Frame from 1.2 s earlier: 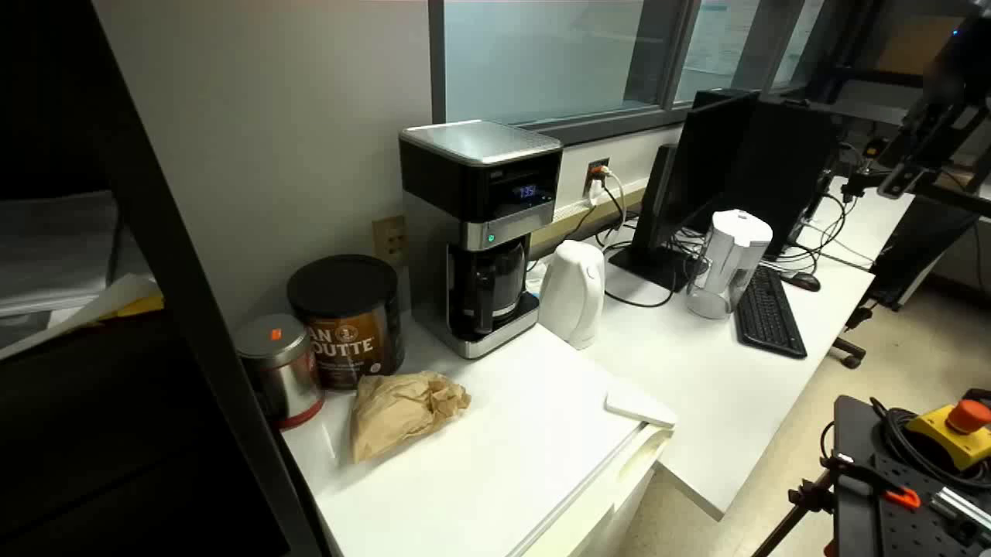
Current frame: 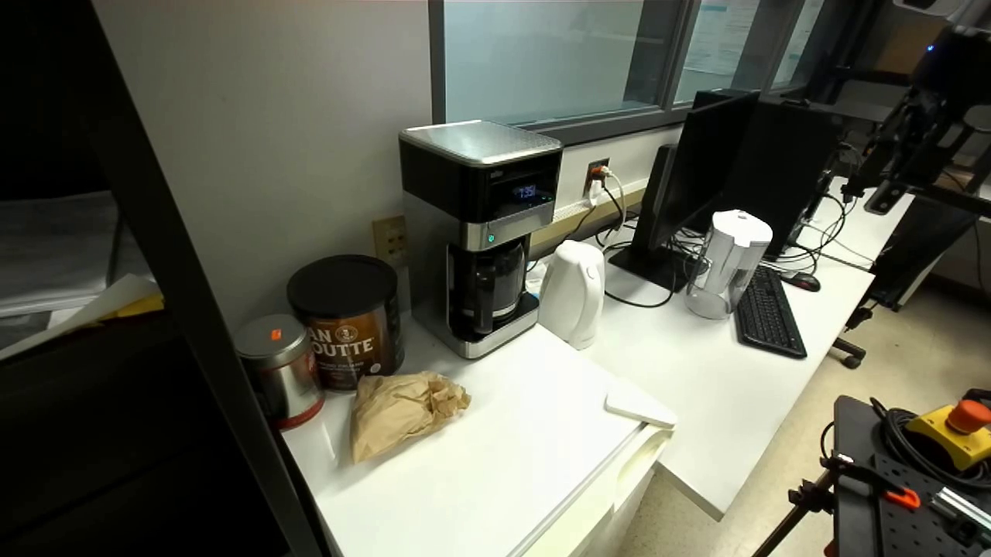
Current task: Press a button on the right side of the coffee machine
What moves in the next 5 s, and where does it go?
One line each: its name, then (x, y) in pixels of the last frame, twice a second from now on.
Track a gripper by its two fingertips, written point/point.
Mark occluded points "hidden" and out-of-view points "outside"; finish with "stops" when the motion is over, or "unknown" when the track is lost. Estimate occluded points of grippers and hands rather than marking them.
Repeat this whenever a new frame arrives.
gripper: (867, 176)/(872, 209) (819, 196)/(831, 232) (756, 211)/(760, 224) (695, 210)/(696, 211) (646, 209)/(646, 210) (604, 207)/(604, 208) (573, 207)/(573, 208) (553, 212)/(553, 212) (542, 210)/(542, 211) stops

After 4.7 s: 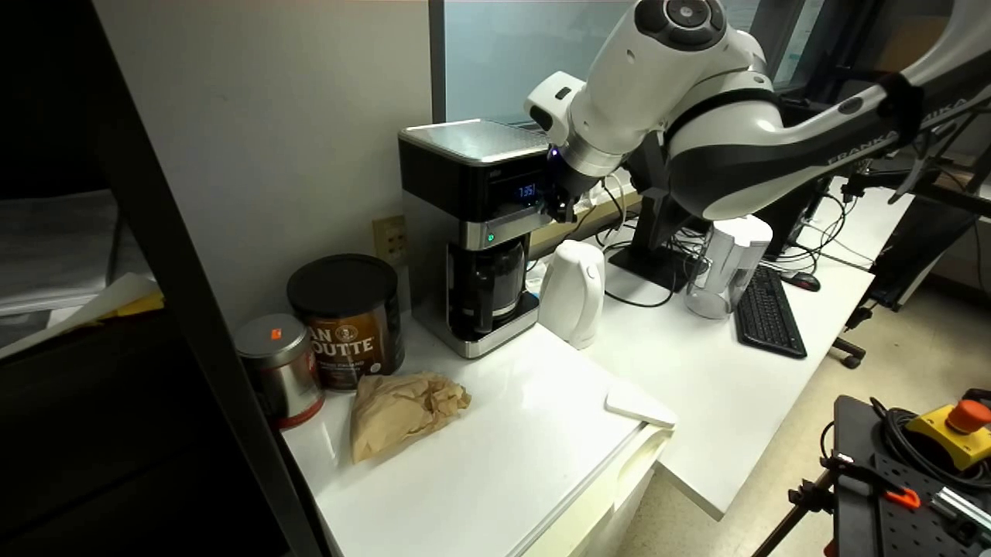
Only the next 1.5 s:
gripper: (542, 210)/(542, 211) (544, 224)/(544, 225) (569, 253)/(569, 253) (593, 257)/(593, 258)

